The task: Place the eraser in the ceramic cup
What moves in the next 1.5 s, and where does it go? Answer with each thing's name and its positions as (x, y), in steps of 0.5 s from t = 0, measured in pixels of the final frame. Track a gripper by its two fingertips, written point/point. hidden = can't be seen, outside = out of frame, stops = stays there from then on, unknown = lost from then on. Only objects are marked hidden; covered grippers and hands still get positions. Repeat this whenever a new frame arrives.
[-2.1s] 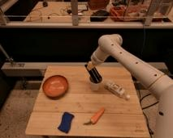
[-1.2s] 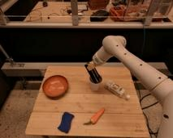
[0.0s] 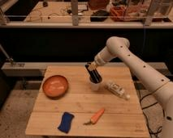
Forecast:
robot's right gripper: (91, 68)/(91, 69) (92, 68)/(90, 70) (95, 65)/(87, 72) (96, 64)/(87, 73)

